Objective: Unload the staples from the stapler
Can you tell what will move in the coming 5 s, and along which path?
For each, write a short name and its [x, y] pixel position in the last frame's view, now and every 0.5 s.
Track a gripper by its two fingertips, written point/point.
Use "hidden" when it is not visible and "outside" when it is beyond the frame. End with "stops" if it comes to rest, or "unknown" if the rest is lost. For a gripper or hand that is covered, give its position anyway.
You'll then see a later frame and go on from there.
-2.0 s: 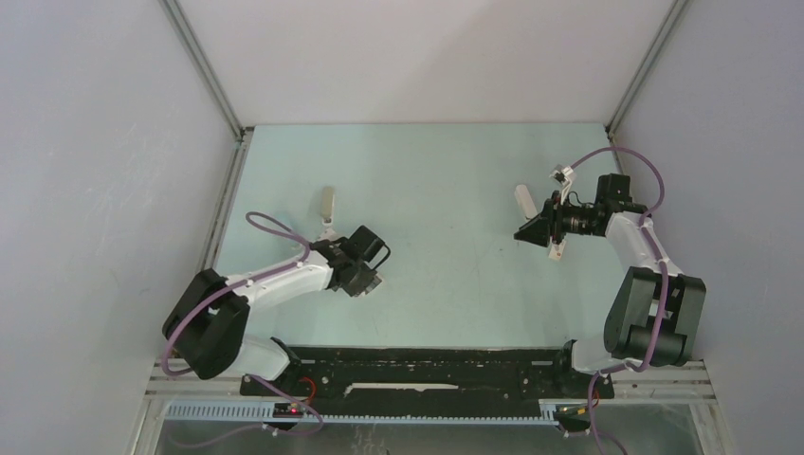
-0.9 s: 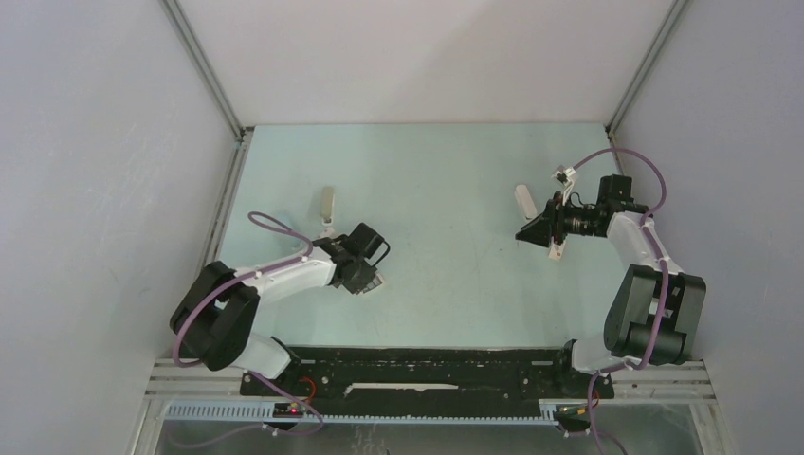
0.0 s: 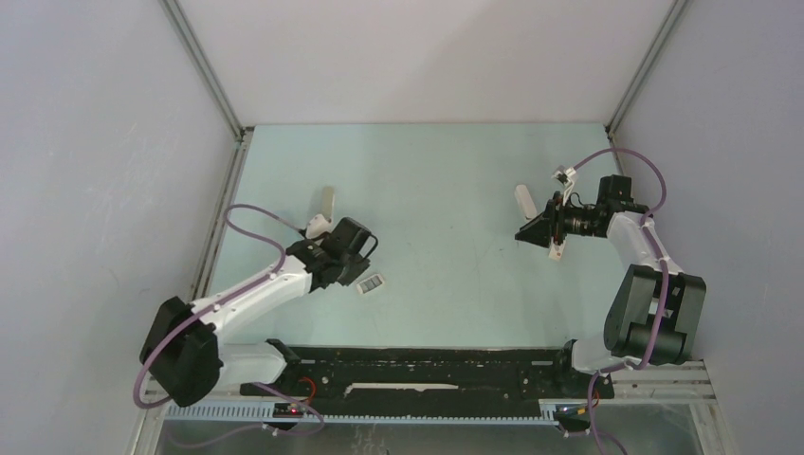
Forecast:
robot's left gripper: [358, 270]/[363, 265] [320, 257]/[346, 239] [322, 254]/[347, 240] [330, 259]/[353, 245] [335, 267]/[355, 249] [342, 273]/[361, 255] [351, 275]/[367, 260] stops
robot's right gripper: [516, 235]/[521, 229] [514, 237]/[518, 230] [521, 235]/[526, 227] [524, 231]/[530, 223] [523, 231]/[529, 223] [523, 229]/[530, 222] [524, 229]/[531, 222] [525, 230]/[532, 223] [542, 225]/[553, 223] [559, 232]/[572, 237] [549, 241]/[561, 246]

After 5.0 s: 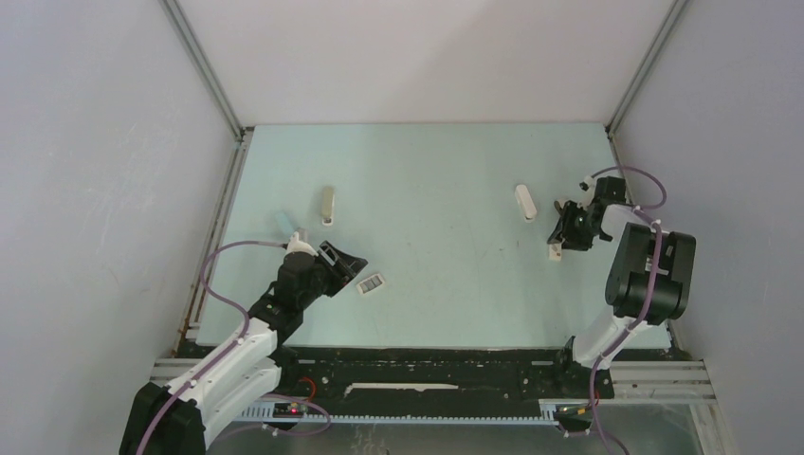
white staple box sleeve: [554, 250] [520, 255] [473, 258] stops
robot's left gripper: [351, 272]/[364, 261] [351, 272]/[364, 260] [349, 268]/[363, 257] [352, 262]/[371, 258] [337, 234]/[366, 241] [361, 256]/[388, 271] [365, 259]/[392, 278] [359, 260]/[384, 284] [361, 266]/[383, 292] [359, 274]/[377, 302] [365, 273]/[381, 298]
robot's right gripper: [549, 241]/[561, 246] [515, 248]/[526, 249] [465, 256]/[477, 250] [466, 243]/[475, 232] [471, 245]/[472, 229] [487, 249]/[489, 234] stops

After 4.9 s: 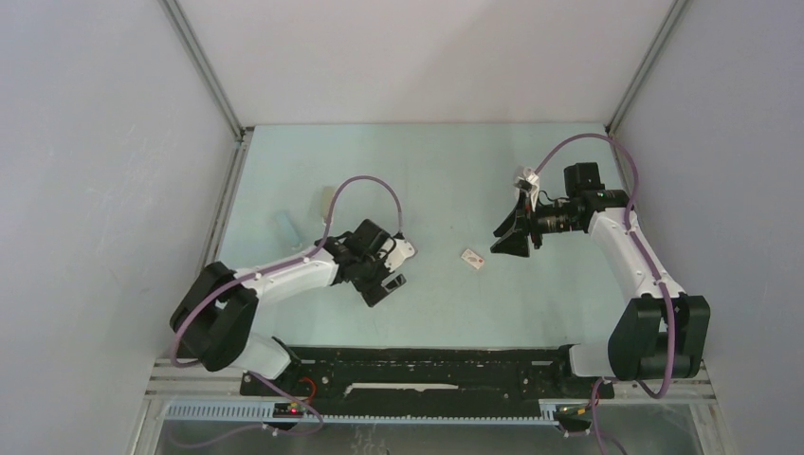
small white tray of staples: hidden hidden [371, 285] [393, 284] [407, 284] stops
robot's left gripper: [364, 273]/[381, 298] [368, 278]/[378, 294] [372, 281]/[378, 290] [403, 279]/[407, 289] [414, 270]/[420, 290] [393, 240]/[411, 256] [365, 271]/[381, 271] [361, 271]/[381, 269] [370, 278]/[386, 275] [374, 288]/[385, 285] [385, 286]/[394, 284]
robot's right gripper: [492, 248]/[495, 233] [492, 248]/[495, 233] [492, 248]/[495, 233] [499, 245]/[503, 231] [503, 245]/[507, 230] [481, 257]/[483, 246] [442, 271]/[445, 268] [455, 260]/[458, 256] [453, 265]/[455, 262] [432, 270]/[434, 270] [425, 279]/[426, 278]

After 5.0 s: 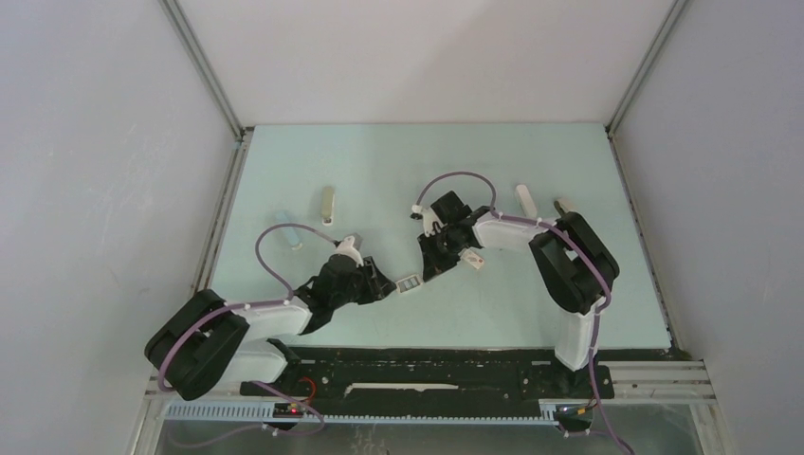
white staple box sleeve: [472, 258] [472, 258] [472, 258] [472, 258] [472, 258] [472, 258] [473, 258] [473, 260] [463, 272] hidden hidden
robot's left gripper: [385, 286]/[394, 284] [387, 287]/[396, 285] [375, 265]/[391, 263] [337, 245]/[364, 248] [352, 266]/[378, 269] [353, 268]/[378, 269] [354, 267]/[379, 268] [356, 269]/[380, 269] [361, 279]/[386, 280] [379, 285]/[397, 286] [384, 287]/[398, 286]
robot's right gripper: [425, 279]/[426, 279] [419, 285]/[420, 285] [431, 271]/[432, 269] [450, 216]/[462, 188] [463, 289]/[459, 262] [463, 274]/[468, 251] [470, 266]/[478, 247] [469, 265]/[474, 253] [460, 276]/[462, 268] [448, 290]/[447, 280] [448, 294]/[444, 276]

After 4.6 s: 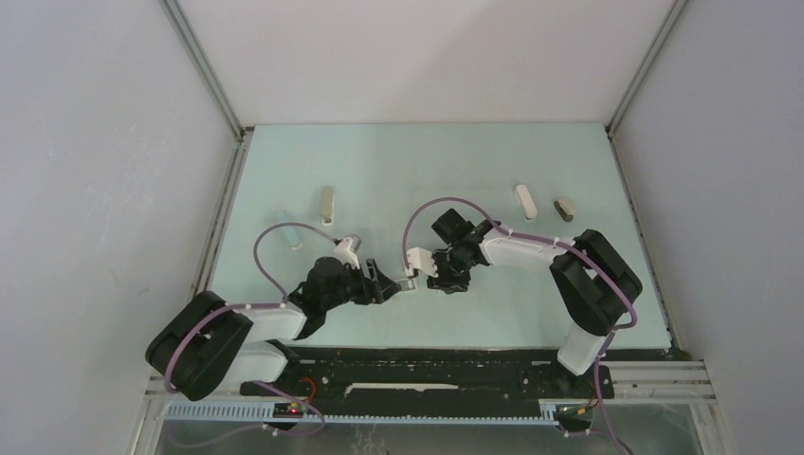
robot's right gripper: [447, 293]/[445, 281] [450, 294]/[447, 276] [452, 294]/[448, 276] [453, 296]/[447, 278] [452, 296]/[447, 279] [453, 295]/[448, 282] [449, 294]/[446, 283] [440, 290]/[437, 279] [431, 287]/[428, 277] stops

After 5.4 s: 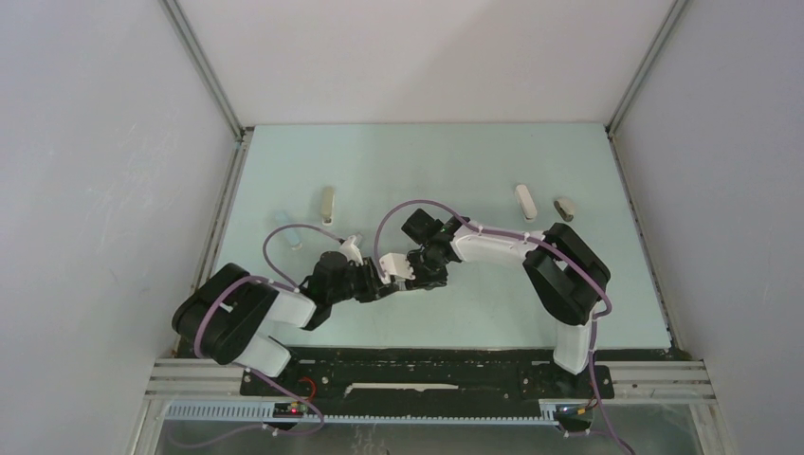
robot's left gripper: [395, 287]/[398, 286] [395, 287]/[398, 286] [395, 287]/[398, 286] [397, 287]/[400, 286] [391, 284]/[403, 281] [372, 270]/[392, 275] [370, 259]/[395, 276] [377, 262]/[399, 286] [380, 265]/[399, 290] [392, 265]/[406, 290] [400, 270]/[409, 295]
robot's right gripper: [427, 289]/[424, 279] [426, 292]/[423, 281] [425, 293]/[422, 280] [424, 296]/[419, 278] [430, 291]/[426, 265] [446, 291]/[441, 264] [456, 295]/[451, 269] [456, 294]/[451, 269] [458, 293]/[454, 267] stops

